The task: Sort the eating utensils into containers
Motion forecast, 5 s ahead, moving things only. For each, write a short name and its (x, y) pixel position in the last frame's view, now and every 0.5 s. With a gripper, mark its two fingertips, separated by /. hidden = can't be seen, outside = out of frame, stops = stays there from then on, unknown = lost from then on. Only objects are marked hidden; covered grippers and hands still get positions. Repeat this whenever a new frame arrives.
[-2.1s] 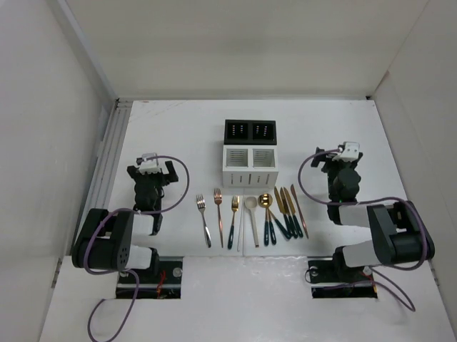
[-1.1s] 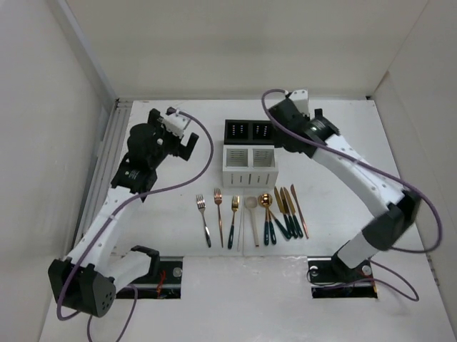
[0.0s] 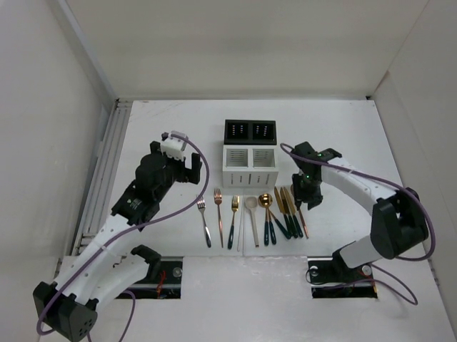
copper knife: (299, 210) (299, 210) (300, 211) (304, 198) (312, 162) (285, 97) (265, 108) (265, 119) stops
robot's left gripper: (175, 153)/(201, 162) (173, 155)/(199, 162) (172, 155)/(198, 162) (171, 155)/(198, 162) (171, 156)/(198, 162) (163, 154)/(189, 157) (159, 150)/(184, 151) (158, 150)/(184, 151) (160, 150)/(185, 152) (173, 156)/(194, 158) (193, 193)/(208, 192)
robot's right gripper: (298, 208)/(308, 208) (301, 212)/(309, 212) (298, 213)/(304, 213) (304, 211)/(304, 211) (313, 164)/(313, 164) (282, 99)/(282, 99) (264, 110)/(264, 110) (263, 125)/(265, 125) (261, 119)/(275, 118) (280, 101)/(308, 106) (275, 144)/(301, 151)

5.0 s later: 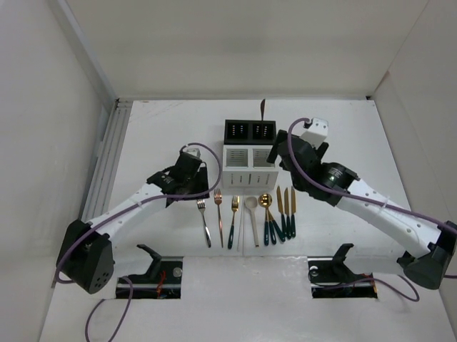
silver fork: (204, 219) (204, 219) (204, 219) (206, 219) (205, 216) (201, 189) (206, 127) (230, 108) (232, 112) (229, 123) (229, 123)
robot's left gripper: (194, 195)/(208, 194) (196, 233)/(209, 231) (202, 222)/(209, 221) (206, 219)/(208, 218) (204, 217)/(205, 216) (201, 196)/(203, 196) (208, 107)/(210, 107) (230, 111)/(232, 111) (231, 115)/(232, 115) (222, 119)/(240, 119) (183, 111)/(205, 108)
robot's right gripper: (276, 147)/(302, 154) (291, 158)/(317, 167) (298, 156)/(325, 166) (305, 154)/(331, 164) (314, 152)/(342, 163) (307, 146)/(335, 155) (302, 131)/(329, 138) (305, 129)/(332, 135) (314, 128)/(342, 135) (311, 134)/(340, 141) (300, 199)/(310, 203)

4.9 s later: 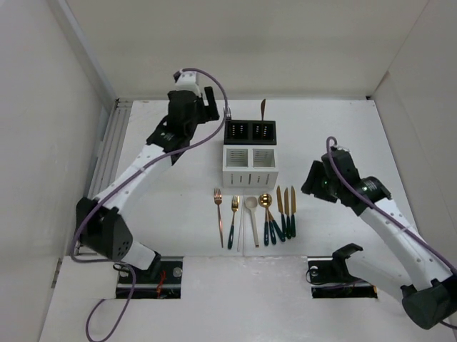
gold knife with green handle: (293, 212) (293, 212) (293, 211) (293, 211) (293, 211) (297, 203) (307, 150) (278, 102) (264, 108) (261, 120) (261, 123)
robot's left gripper: (193, 105)/(215, 104) (177, 151)/(199, 149) (176, 155)/(197, 150) (176, 155)/(198, 151) (176, 157)/(198, 153) (175, 157)/(198, 153) (177, 158)/(199, 153) (176, 160)/(198, 156) (173, 162)/(195, 158) (172, 162)/(194, 157) (180, 157)/(200, 157)
robot's right gripper: (302, 187)/(317, 192) (291, 217)/(300, 220) (289, 222)/(297, 224) (295, 219)/(302, 221) (293, 221)/(301, 223) (295, 220)/(295, 220) (307, 159)/(308, 159) (275, 115)/(276, 114) (263, 119)/(264, 119) (257, 129)/(270, 128) (261, 109)/(286, 109)

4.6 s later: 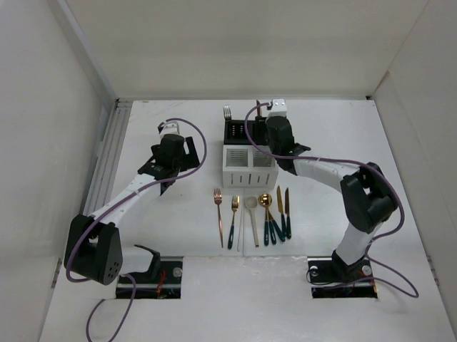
copper fork: (219, 216) (219, 216) (219, 216) (220, 216) (223, 216) (223, 216) (220, 217) (201, 225) (199, 222) (201, 177) (212, 129)
white utensil holder: (250, 166) (250, 166) (250, 166) (250, 166) (250, 166) (254, 165) (259, 164) stops
robot's left gripper: (172, 162)/(194, 158) (188, 159)/(208, 163) (199, 197)/(218, 198) (202, 216)/(219, 215) (196, 221)/(211, 221) (211, 212)/(228, 212) (208, 217)/(223, 217) (202, 222)/(212, 222) (199, 223)/(201, 223) (201, 178)/(203, 178) (209, 116)/(211, 116)
robot's right gripper: (257, 129)/(270, 128) (261, 108)/(288, 109) (283, 153)/(308, 161) (306, 155)/(330, 167) (304, 157)/(330, 166) (304, 157)/(331, 164) (313, 159)/(339, 167) (310, 160)/(338, 167) (309, 159)/(336, 166) (295, 144)/(322, 151) (290, 140)/(305, 143)

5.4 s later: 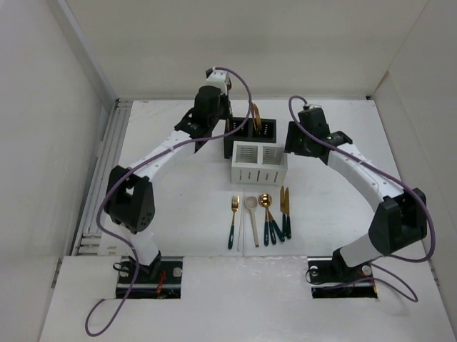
copper fork: (229, 104) (231, 113) (231, 120) stops
white utensil holder: (259, 164) (259, 164) (259, 164) (257, 164) (252, 165) (251, 163) stops
robot's left gripper: (227, 102)/(229, 102) (231, 97)/(235, 98) (222, 104)/(238, 104) (211, 111)/(227, 110) (209, 113)/(226, 110) (209, 112)/(225, 109) (208, 114)/(225, 111) (205, 111)/(222, 108) (172, 118)/(191, 115) (168, 137)/(190, 134) (168, 138)/(190, 135)
robot's right gripper: (287, 148)/(302, 150) (281, 155)/(295, 156) (280, 158)/(285, 158) (280, 156)/(282, 156) (275, 157)/(277, 158) (274, 156)/(276, 156) (271, 156)/(274, 156) (270, 135)/(286, 136) (285, 199)/(290, 200) (285, 218)/(290, 218) (287, 224)/(291, 225)

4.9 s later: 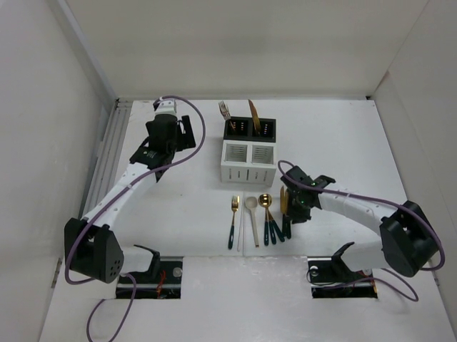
gold knife with green handle: (288, 213) (287, 212) (294, 163) (291, 110) (277, 107) (264, 106) hidden (270, 135) stops
robot's left gripper: (168, 138)/(190, 135) (167, 138)/(190, 135) (166, 138)/(189, 134) (166, 138)/(189, 135) (161, 141)/(184, 137) (161, 141)/(184, 137) (161, 141)/(184, 137) (176, 149)/(195, 150) (216, 194)/(231, 202) (215, 228)/(229, 234) (219, 227)/(235, 233)
robot's right gripper: (287, 221)/(292, 222) (286, 224)/(288, 225) (293, 197)/(295, 198) (289, 124)/(291, 124) (272, 113)/(274, 113) (263, 117)/(265, 117) (260, 124)/(271, 124) (262, 110)/(283, 111) (275, 141)/(296, 145) (301, 167)/(320, 174) (309, 172)/(327, 180)

